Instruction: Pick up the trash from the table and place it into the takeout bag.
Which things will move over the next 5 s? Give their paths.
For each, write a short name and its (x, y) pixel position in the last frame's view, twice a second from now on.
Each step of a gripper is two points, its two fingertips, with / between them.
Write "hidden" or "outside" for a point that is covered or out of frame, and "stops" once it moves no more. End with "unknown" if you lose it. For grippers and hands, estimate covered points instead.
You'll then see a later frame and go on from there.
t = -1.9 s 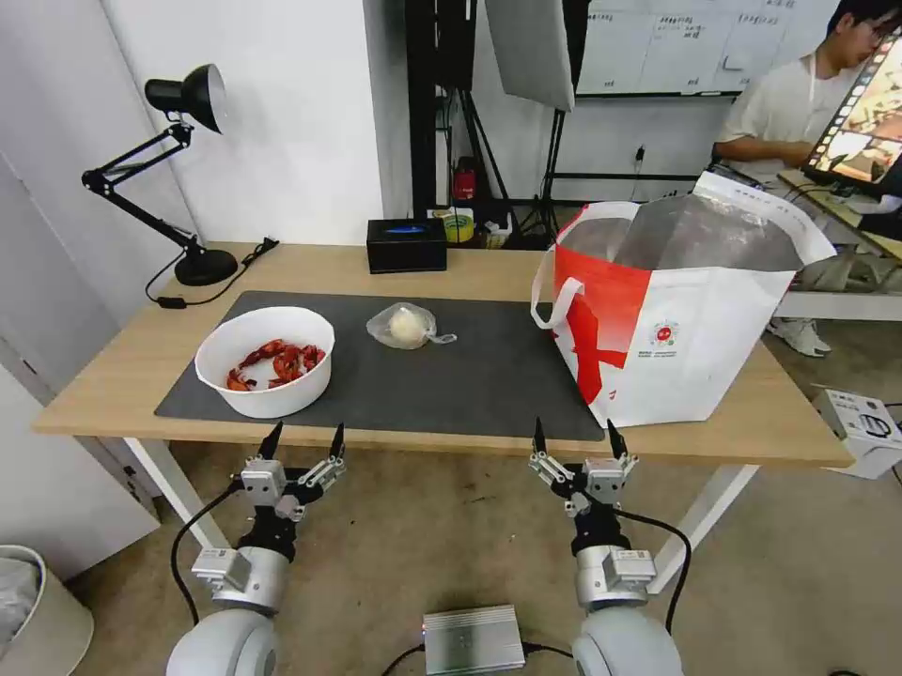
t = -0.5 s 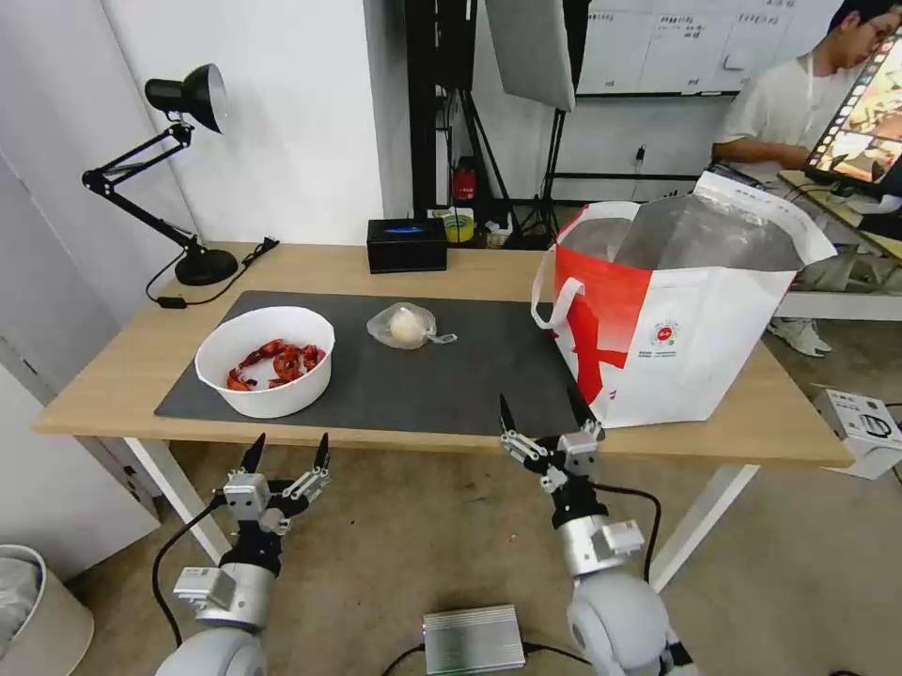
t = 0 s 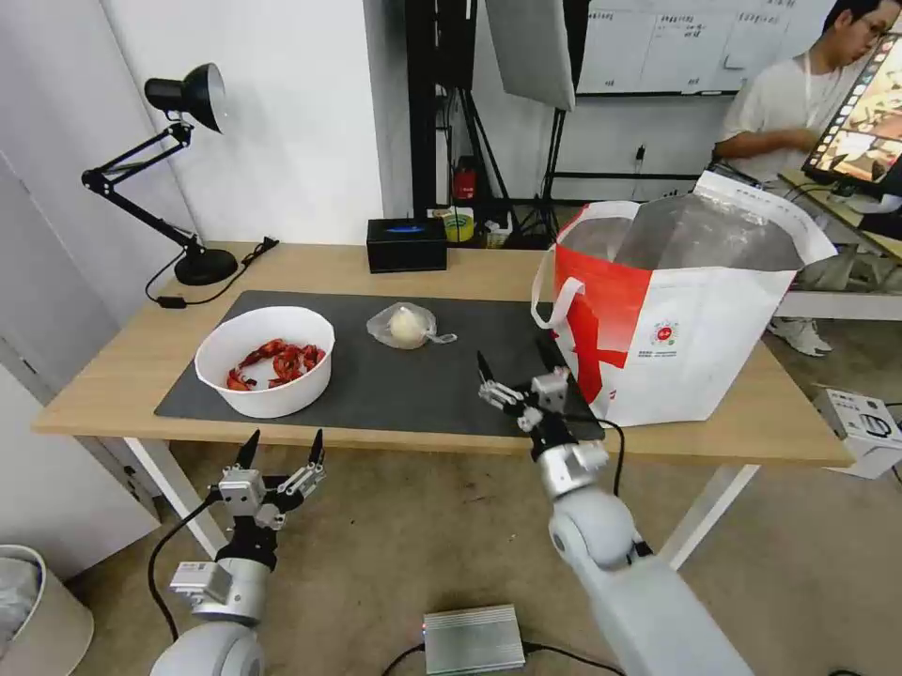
bun in clear plastic bag: (404, 325) (404, 325) (404, 325) (404, 325) (404, 325) (402, 325) (406, 323) (412, 320) (425, 311) (452, 315) (526, 318)
robot's left gripper: (256, 435)/(321, 433) (255, 438)/(318, 435) (258, 437)/(320, 435) (261, 438)/(324, 435) (270, 441)/(332, 440) (283, 443)/(345, 443) (285, 444)/(346, 444) (281, 446)/(342, 446) (272, 444)/(334, 442) stops
robot's right gripper: (533, 341)/(477, 353) (490, 292)/(439, 305) (457, 278)/(408, 291) (441, 286)/(394, 291) (439, 307)/(393, 313) (432, 312)/(387, 317) (434, 322)/(399, 326) (423, 323)/(412, 324) (435, 299)/(432, 299) (453, 317)/(451, 318) (526, 320)/(524, 322)

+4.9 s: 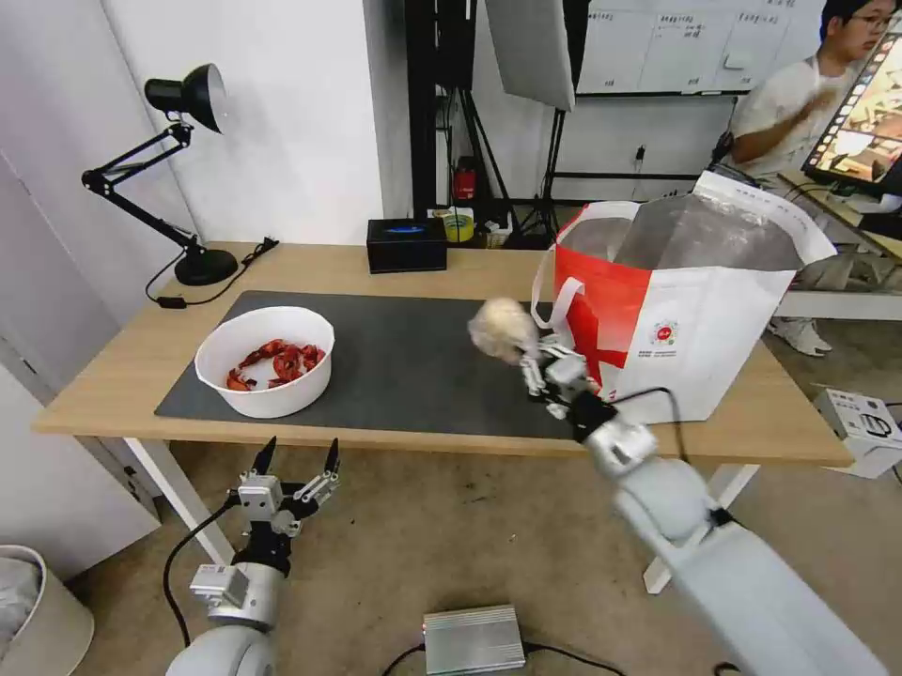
bun in clear plastic bag: (503, 331) (617, 268) (745, 179) (769, 163) (722, 195) (704, 213) (698, 234) (697, 235) (678, 237) (659, 238) hidden
robot's right gripper: (513, 324)/(510, 326) (652, 249)/(648, 251) (790, 158)/(786, 158) (772, 174)/(768, 173) (723, 197)/(721, 196) (731, 219)/(703, 205) (750, 224)/(693, 196) (746, 229)/(703, 185) (735, 218)/(680, 189) (727, 218)/(667, 193) (718, 232)/(667, 197)

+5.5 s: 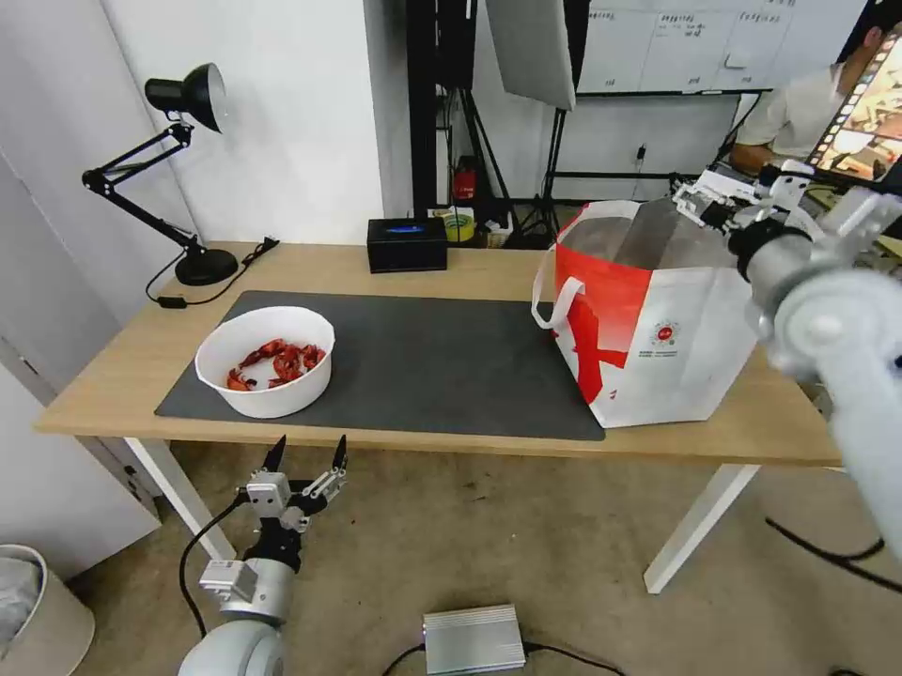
robot's left gripper: (283, 440)/(345, 438) (268, 436)/(333, 433) (265, 435)/(331, 433) (275, 425)/(339, 425) (278, 421)/(341, 421) (272, 420)/(335, 419) (264, 418)/(329, 416) (258, 392)/(321, 389) (189, 329)/(257, 330) (202, 306)/(260, 311) (196, 327)/(249, 333)
robot's right gripper: (732, 197)/(673, 175) (714, 215)/(638, 223) (681, 336)/(608, 339) (635, 411)/(568, 409) (603, 438)/(536, 439) (614, 438)/(542, 441) (632, 433)/(557, 435) stops

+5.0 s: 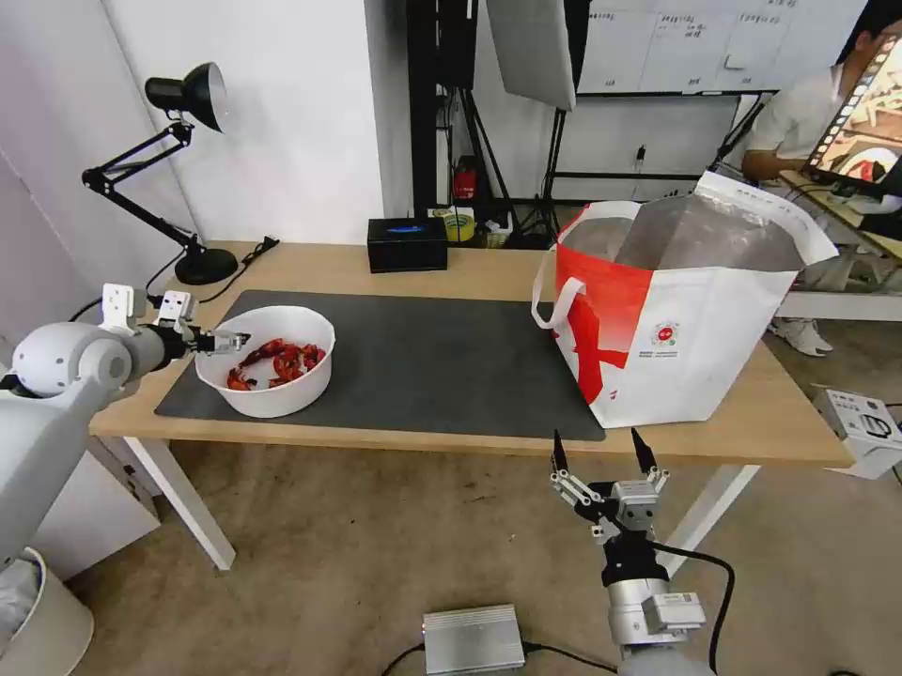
white bowl of crayfish shells: (265, 362) (264, 361) (261, 360) (270, 370) (290, 377) (310, 383) (348, 380) (404, 370) (468, 357) (536, 342) (613, 327)
robot's left gripper: (196, 327)/(249, 333) (195, 333)/(248, 341) (208, 342)/(256, 351) (230, 346)/(249, 349) (243, 349)/(244, 349) (267, 348)/(267, 348) (300, 338)/(301, 338) (358, 326)/(358, 326) (421, 300)/(421, 300) (483, 283)/(483, 283) (560, 260)/(560, 260)

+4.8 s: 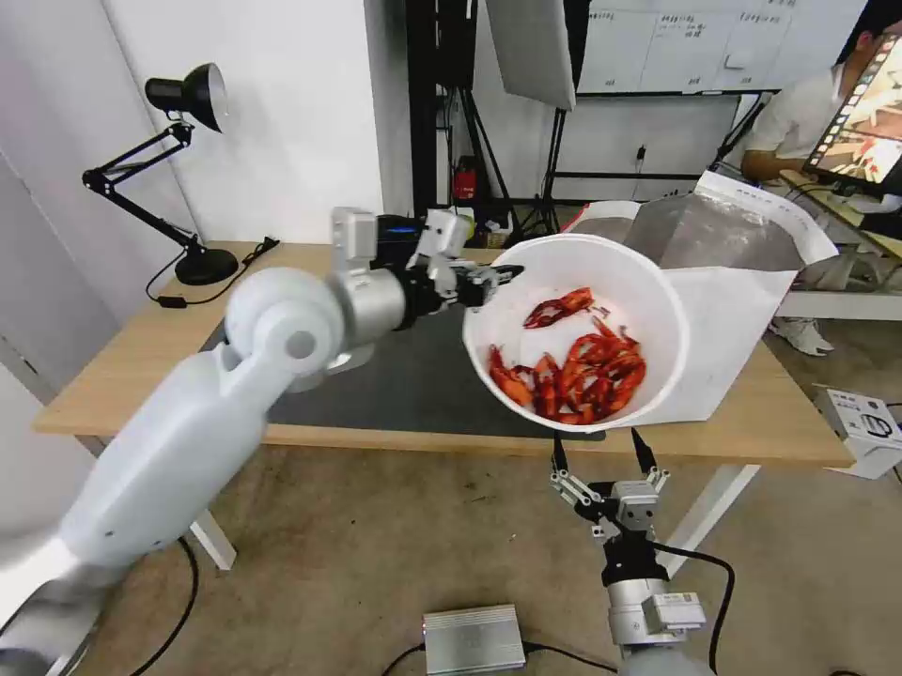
white bowl of crayfish shells: (576, 332) (660, 316) (722, 281) (781, 236) (775, 195) (718, 179) (670, 201) hidden hidden hidden hidden
robot's left gripper: (527, 266)/(527, 266) (600, 250)/(600, 250) (643, 217)/(643, 217) (700, 176)/(700, 176) (688, 144)/(688, 144) (625, 140)/(625, 140) (591, 175)/(591, 175) (584, 202)/(591, 202) (571, 204)/(617, 202) (566, 214)/(637, 208) (511, 194)/(575, 199)

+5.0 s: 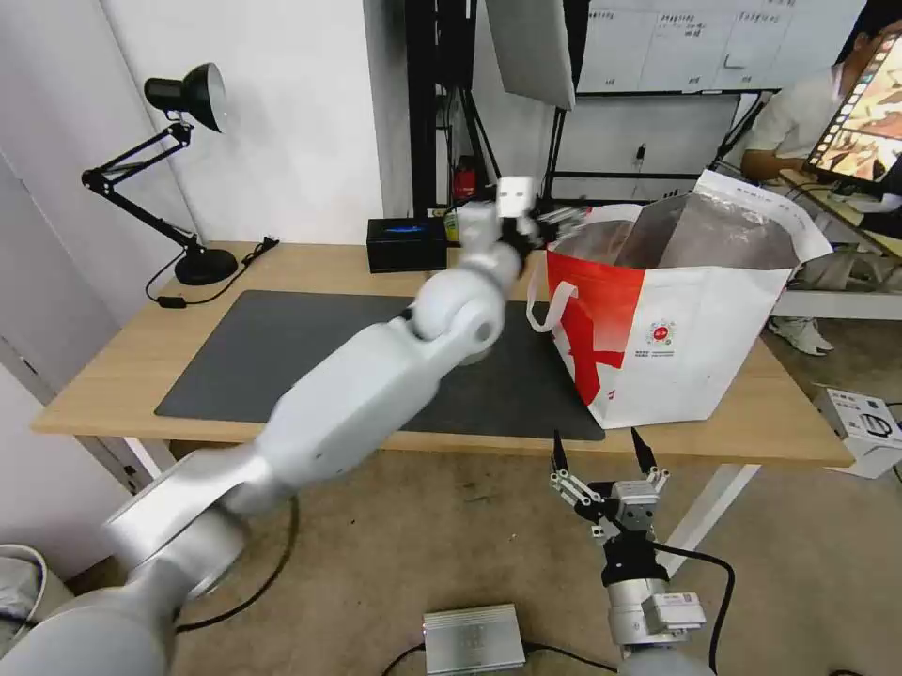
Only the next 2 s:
robot's left gripper: (511, 194)/(575, 199) (380, 251)/(437, 272) (311, 317)/(373, 333) (280, 378)/(343, 388) (259, 407)/(325, 415)

